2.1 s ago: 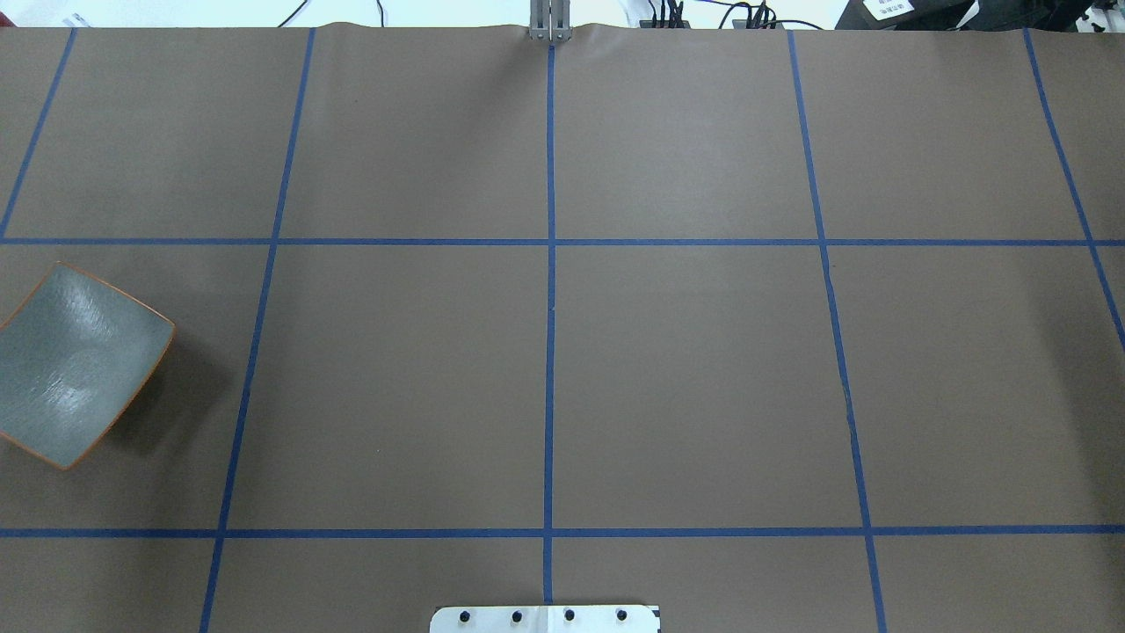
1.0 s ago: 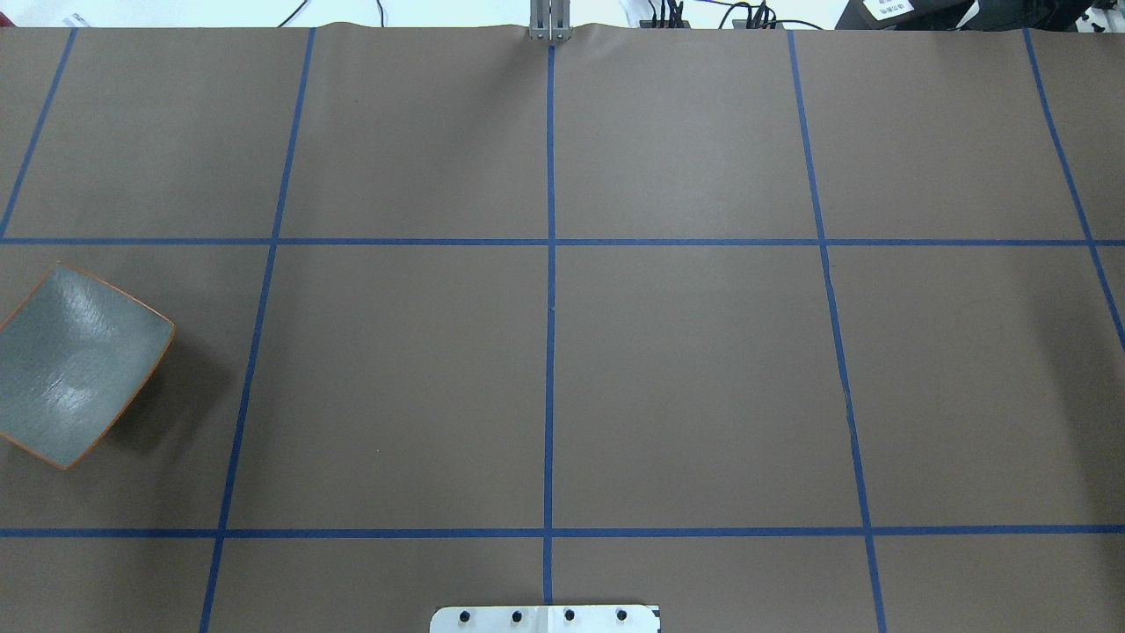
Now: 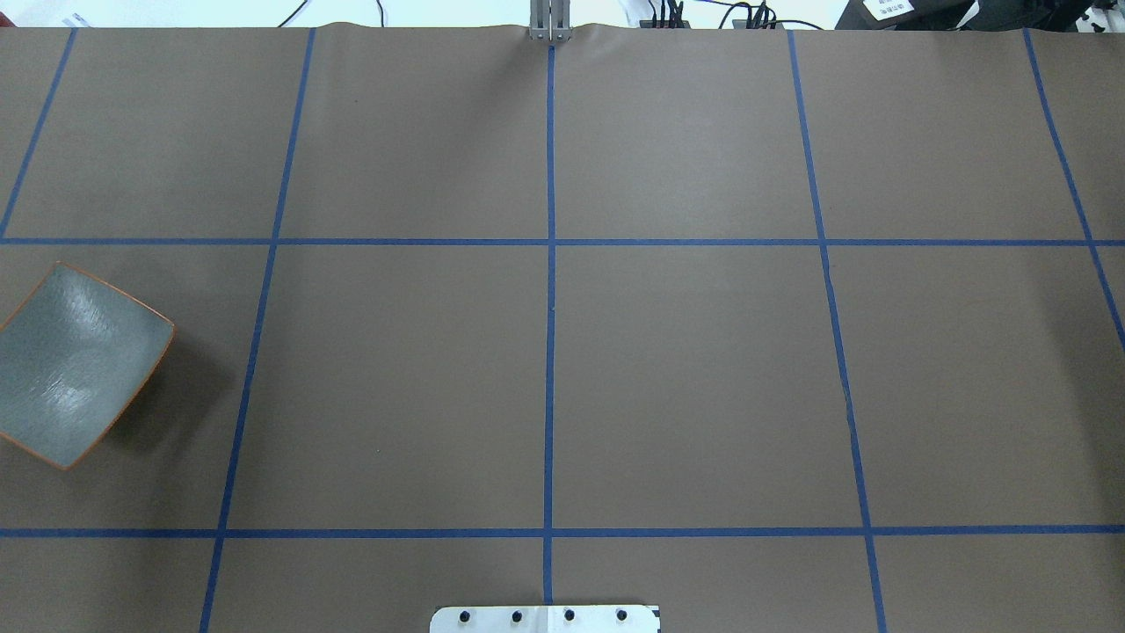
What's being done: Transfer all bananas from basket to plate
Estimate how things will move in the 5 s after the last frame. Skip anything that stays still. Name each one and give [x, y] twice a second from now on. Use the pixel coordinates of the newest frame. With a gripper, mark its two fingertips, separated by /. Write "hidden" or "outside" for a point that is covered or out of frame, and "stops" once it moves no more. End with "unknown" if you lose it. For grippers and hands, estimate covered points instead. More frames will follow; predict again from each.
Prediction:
slender greenish-yellow banana: hidden hidden hidden hidden hidden hidden hidden hidden [971, 155] [819, 157] [673, 169]
robot's left gripper: outside outside outside outside outside outside outside outside outside [168, 150]/[208, 169] [348, 199]/[390, 209]
robot's right gripper: outside outside outside outside outside outside outside outside [945, 135]/[973, 138] [801, 118]/[826, 132] [670, 127]/[691, 150]

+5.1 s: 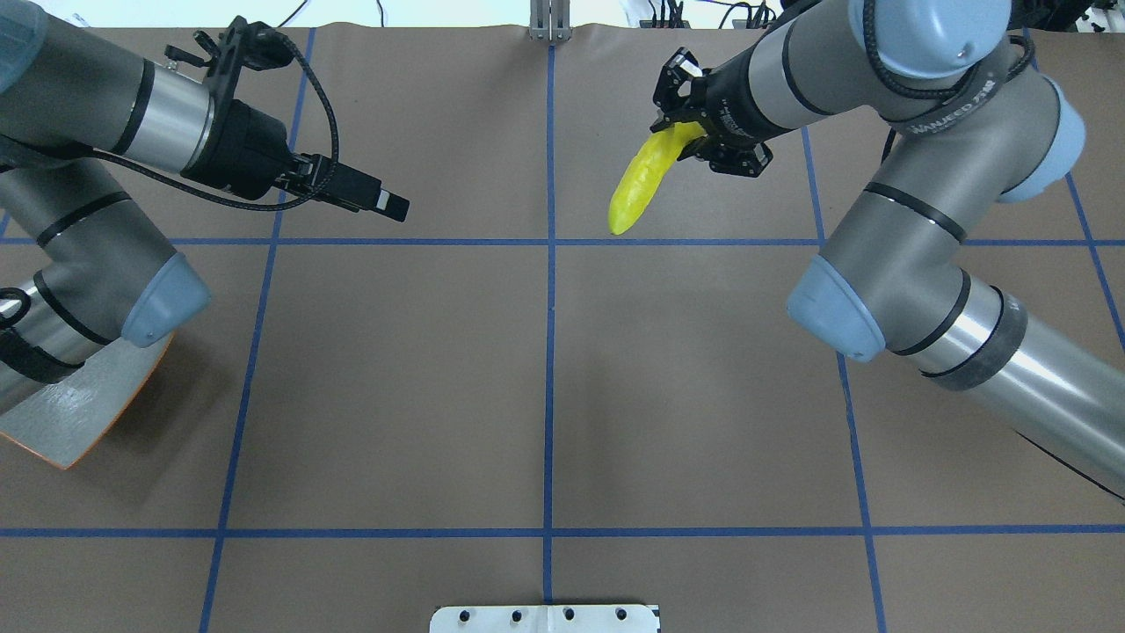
slender greenish-yellow banana: [649, 171] [545, 206] [510, 219] [483, 231] [475, 232] [442, 225] [273, 230] [101, 266] [44, 296] [89, 319] [61, 366]
robot's left gripper: [363, 204]/[405, 213] [408, 230]/[451, 241] [427, 258]/[469, 273] [446, 278]/[479, 291] [462, 287]/[477, 294] [432, 291]/[446, 296] [250, 302]/[263, 304] [78, 335]/[90, 334] [26, 365]/[37, 364] [14, 375]/[28, 376] [2, 349]/[18, 354]
robot's right gripper: [651, 132]/[672, 155] [547, 163]/[570, 189] [487, 181]/[512, 207] [477, 187]/[502, 212] [473, 181]/[509, 216] [504, 135]/[570, 196] [656, 121]/[718, 170] [832, 128]/[897, 156] [998, 143]/[1067, 155] [1093, 148]/outside outside

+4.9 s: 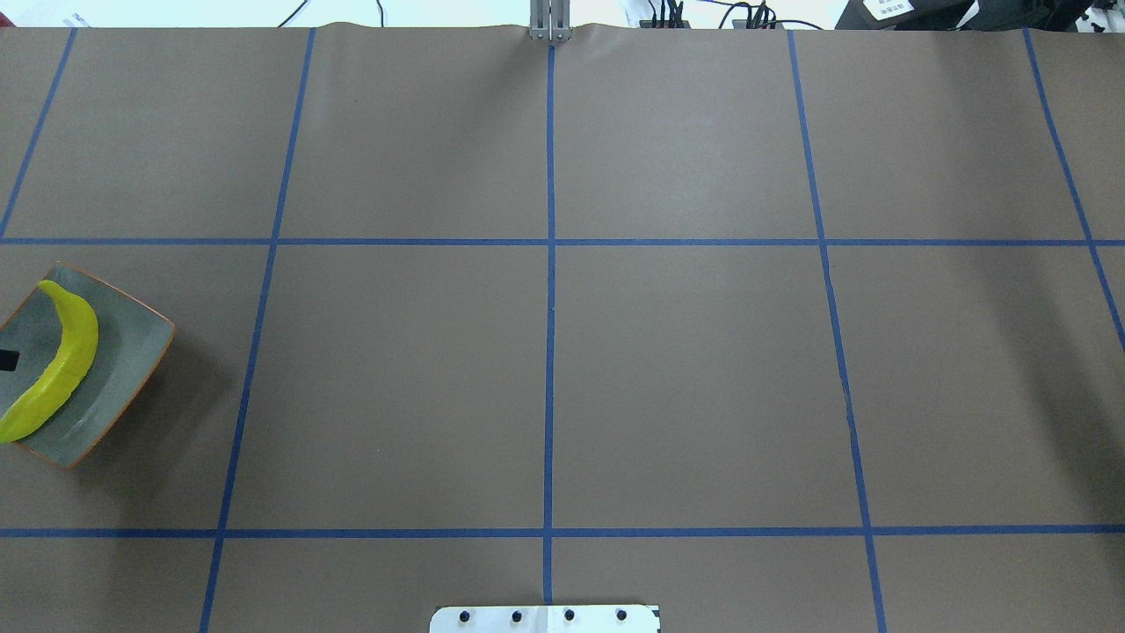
robot's left gripper: [1, 358]/[18, 362] [21, 292]/[36, 295] [27, 283]/[42, 286] [28, 280]/[43, 284] [28, 281]/[42, 285] [28, 281]/[42, 285] [27, 283]/[42, 286] [49, 246]/[65, 250] [98, 190]/[113, 182] [200, 186]/[218, 151] [319, 192]/[346, 155]
robot's right gripper: outside outside outside outside outside outside outside outside outside [1076, 93]/[1109, 110] [823, 98]/[853, 121]

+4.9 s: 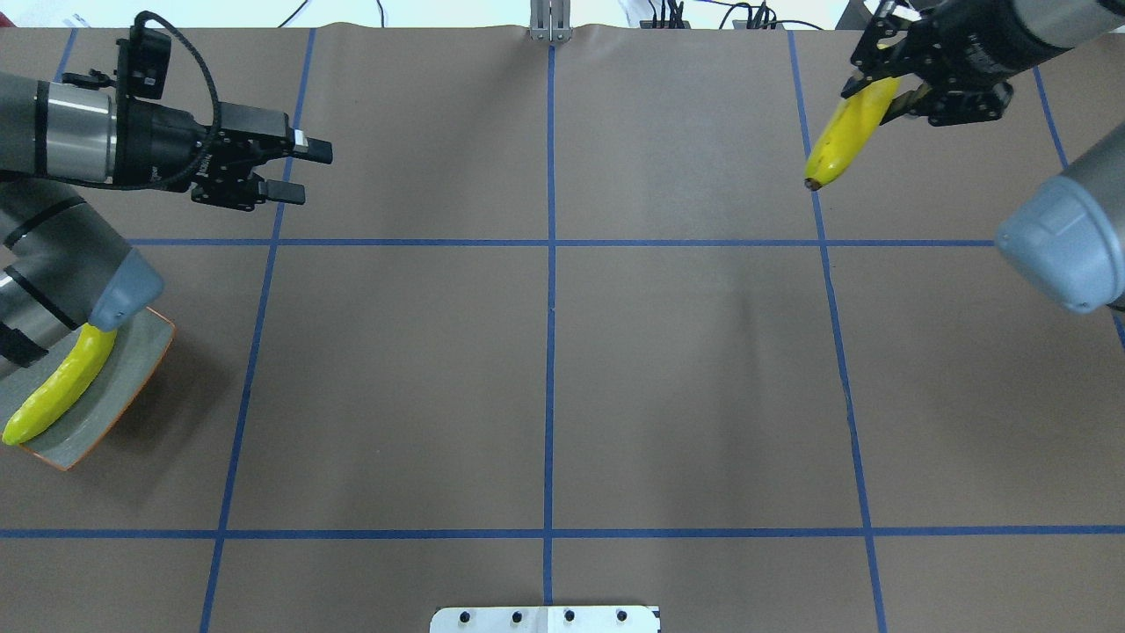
yellow banana: [853, 127] [720, 163] [625, 196] [559, 222] [529, 242] [517, 261] [507, 279] [506, 281] [508, 266] [413, 265] [210, 278]
robot's left gripper: [306, 193]/[332, 156] [428, 247]/[473, 209] [472, 305]/[522, 276] [475, 315]/[523, 288] [481, 327]/[527, 304] [494, 332]/[533, 314] [506, 332]/[534, 321] [508, 332]/[533, 322] [510, 330]/[526, 323] [412, 325]/[426, 319] [203, 343]/[216, 344]
robot's right gripper: [844, 95]/[875, 117] [714, 130]/[745, 152] [608, 163]/[638, 187] [550, 185]/[581, 209] [519, 205]/[551, 228] [504, 223]/[537, 245] [498, 238]/[531, 259] [497, 241]/[530, 263] [498, 211]/[558, 249] [621, 138]/[691, 185] [786, 152]/[852, 183]

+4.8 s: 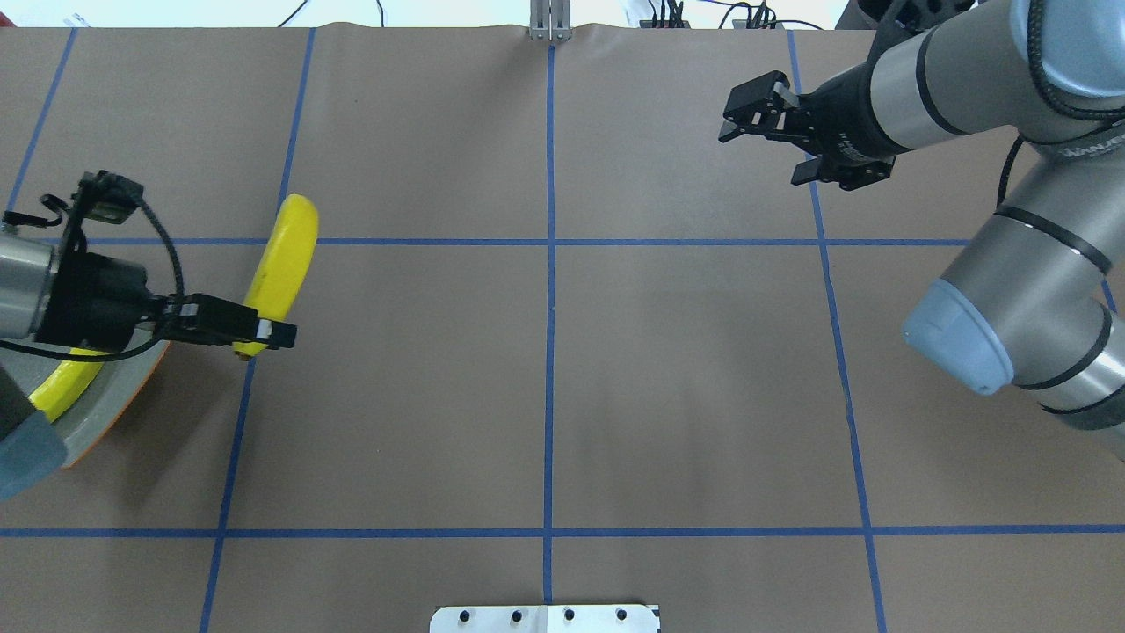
yellow banana: [281, 273] [96, 287] [15, 273] [6, 288] [41, 332] [57, 352] stops
robot's left gripper: [285, 337]/[297, 335] [87, 357]/[100, 363] outside outside outside outside/[7, 385] [5, 315]/[31, 349] [8, 309]/[35, 344] [9, 307]/[35, 342] [13, 301]/[39, 337] [17, 298]/[43, 333]
robot's right gripper: [723, 139]/[789, 178] [881, 172]/[951, 192] [1038, 200]/[1115, 204] outside outside outside outside outside outside outside outside

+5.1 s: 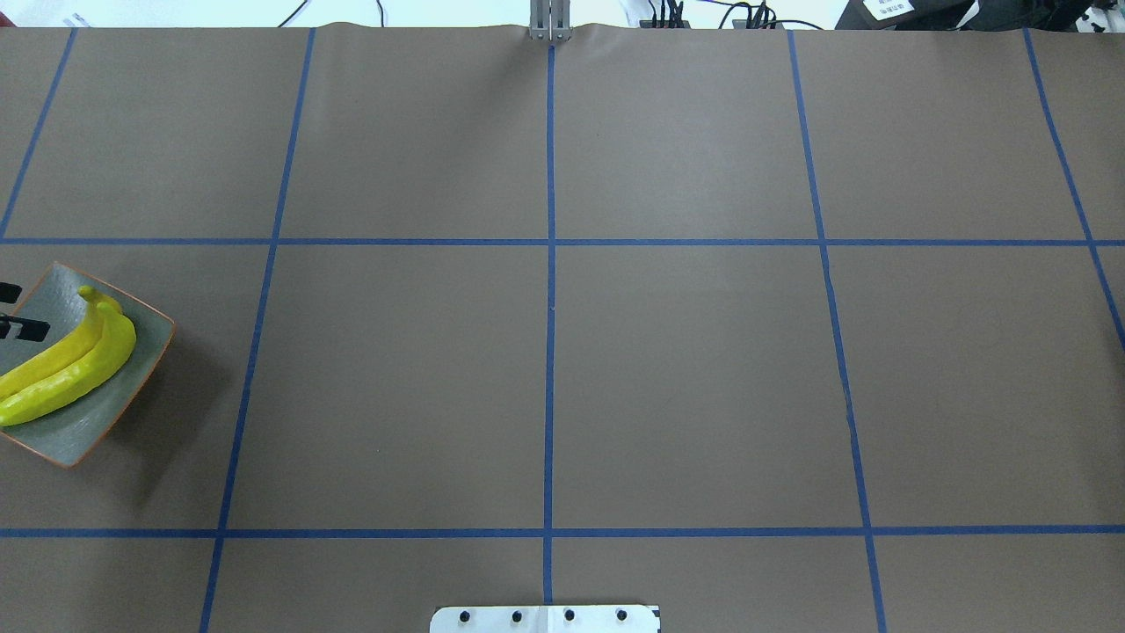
large yellow banana: hidden hidden hidden hidden hidden hidden [924, 141] [745, 185] [635, 240] [583, 266] [559, 284]
robot's left gripper: [19, 297]/[45, 332] [23, 293]/[49, 328] [33, 285]/[60, 319] [61, 259]/[90, 285] [138, 187]/[171, 197] [306, 158]/[345, 162] [477, 190]/[525, 185] [538, 251]/[586, 253] [550, 277]/[597, 282] [553, 292]/[600, 299] [571, 302]/[592, 306]
robot's right gripper: outside outside outside outside outside outside [927, 70]/[950, 88] [754, 117]/[775, 138] [622, 167]/[646, 188] [579, 193]/[604, 214] [568, 182]/[601, 210]

